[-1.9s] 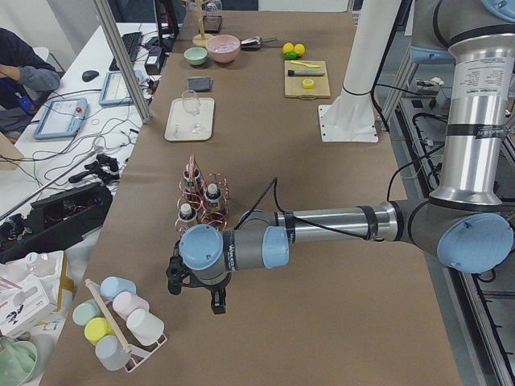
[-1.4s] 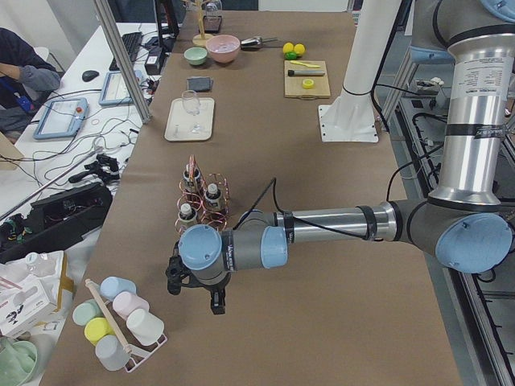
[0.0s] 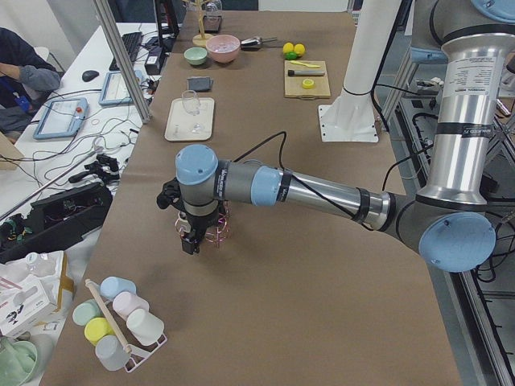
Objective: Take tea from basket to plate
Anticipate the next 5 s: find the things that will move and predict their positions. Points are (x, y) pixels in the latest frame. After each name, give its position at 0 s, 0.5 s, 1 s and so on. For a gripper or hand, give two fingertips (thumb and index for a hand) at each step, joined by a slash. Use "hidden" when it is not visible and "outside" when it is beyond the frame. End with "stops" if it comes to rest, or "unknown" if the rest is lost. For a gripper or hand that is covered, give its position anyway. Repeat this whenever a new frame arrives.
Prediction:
copper wire basket: (203, 206) (203, 206) (203, 206) (203, 206) (203, 205) (204, 202) (204, 199) (207, 178) (219, 154) (232, 133) (239, 121)
tea bottle: hidden (193, 183) (193, 183) (193, 183) (193, 183) (191, 181) (188, 179) (192, 160) (206, 136) (220, 114) (228, 103)
tea bottle: (189, 224) (189, 224) (189, 224) (189, 224) (190, 223) (193, 220) (195, 217) (195, 197) (205, 171) (216, 148) (225, 135)
tea bottle: hidden (214, 203) (214, 203) (214, 203) (214, 202) (214, 198) (213, 195) (218, 175) (229, 152) (240, 131) (248, 120)
robot's left gripper: (197, 251)/(214, 226) (184, 219)/(210, 204) (182, 191)/(210, 183) (182, 180)/(209, 174) (181, 175)/(201, 171) (186, 173)/(193, 172) (188, 163)/(194, 162) (195, 141)/(202, 140) (214, 118)/(220, 117) (221, 91)/(227, 91) (239, 71)/(245, 71)

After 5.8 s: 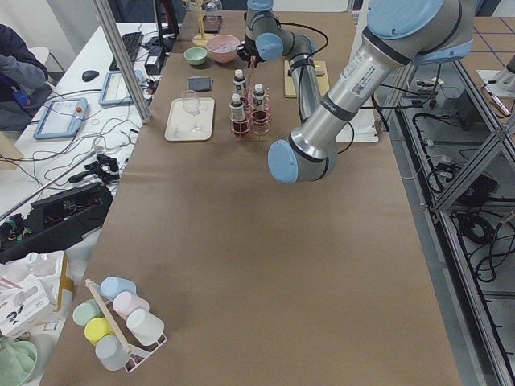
copper wire basket: (250, 105) (258, 107) (265, 109) stops
tea bottle: (240, 87) (246, 89) (252, 92) stops
tea bottle: (238, 115) (246, 116) (254, 118) stops
tea bottle: (259, 104) (266, 104) (274, 105) stops
robot's left gripper: (250, 68)/(255, 68) (254, 70)/(259, 70) (258, 71)/(263, 71) (258, 72)/(263, 71) (258, 72)/(263, 72) (259, 72)/(264, 72) stops
robot's right gripper: outside (254, 4)/(243, 0) (251, 9)/(238, 6) (239, 28)/(226, 24) (241, 45)/(229, 41) (245, 60)/(234, 56) (253, 68)/(241, 65) (255, 70)/(243, 65) (255, 75)/(243, 69) (255, 78)/(243, 72) (258, 81)/(246, 75)

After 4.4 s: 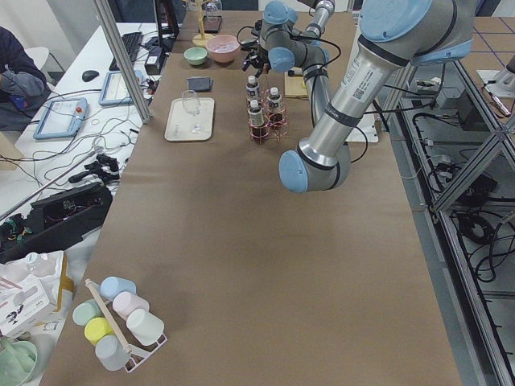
tea bottle: (253, 93) (253, 93) (253, 93) (253, 93) (253, 93) (253, 93) (251, 89) (245, 72) (239, 56) (231, 43) (214, 43)
robot's right gripper: (255, 78)/(243, 71) (257, 81)/(245, 74) (255, 83)/(247, 78) (253, 82)/(246, 78) (252, 81)/(245, 77) (251, 83)/(245, 78) (250, 82)/(245, 79) (247, 68)/(243, 65) (241, 45)/(237, 42) (225, 17)/(221, 15) (203, 9)/(199, 6)

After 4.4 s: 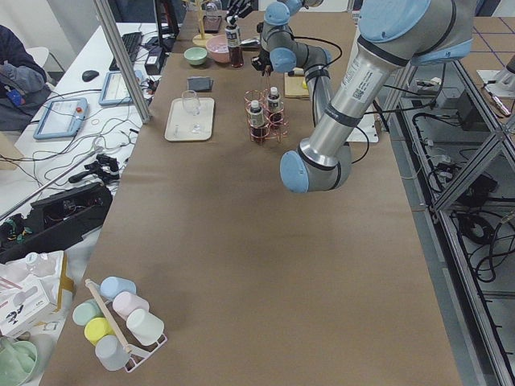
copper wire basket: (266, 111) (265, 113) (263, 114) (259, 128) (252, 152) (246, 176) (233, 191) (219, 204) (206, 218) (203, 221) (203, 221)
tea bottle: (234, 43) (218, 43) (202, 43) (193, 52) (191, 68) (189, 83) (189, 88) (190, 91) stops
tea bottle: (257, 121) (255, 123) (253, 125) (250, 140) (244, 166) (239, 192) (222, 209) (203, 223) (184, 235) (180, 238) (180, 237)
tea bottle: (274, 107) (273, 109) (272, 110) (268, 123) (262, 146) (256, 168) (243, 185) (230, 201) (215, 215) (212, 218) (212, 217)
robot's left gripper: (264, 76)/(269, 76) (263, 75)/(268, 75) (262, 75)/(267, 75) (258, 87)/(263, 87) (247, 111)/(253, 111) (238, 137)/(244, 136) (234, 154)/(240, 153) (208, 170)/(215, 170) (187, 187)/(194, 188) (181, 197)/(188, 198) (181, 195)/(188, 196)
robot's right gripper: (230, 24)/(226, 21) (208, 8)/(204, 5) (191, 14)/(188, 11) (183, 34)/(180, 31) (179, 58)/(176, 55) (182, 70)/(179, 66) (184, 76)/(182, 72) (184, 76)/(182, 72) (184, 76)/(182, 72) (186, 76)/(182, 70) (183, 62)/(177, 53)

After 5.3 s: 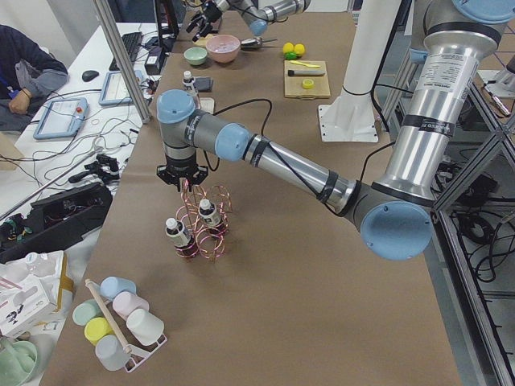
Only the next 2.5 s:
person's hand: (10, 104)/(13, 113) (9, 100)/(14, 109) (9, 96)/(14, 105) (53, 70)/(60, 70) (80, 56)/(87, 52) (95, 49)/(102, 44)
robot's left gripper: (181, 191)/(189, 191) (172, 186)/(199, 181) (175, 203)/(203, 188) (188, 234)/(205, 207) (194, 265)/(206, 234) (190, 281)/(199, 250)
robot's right gripper: (191, 42)/(186, 33) (219, 21)/(216, 11) (232, 20)/(231, 9) (248, 18)/(248, 10) (259, 11)/(260, 5) (261, 10)/(263, 4)

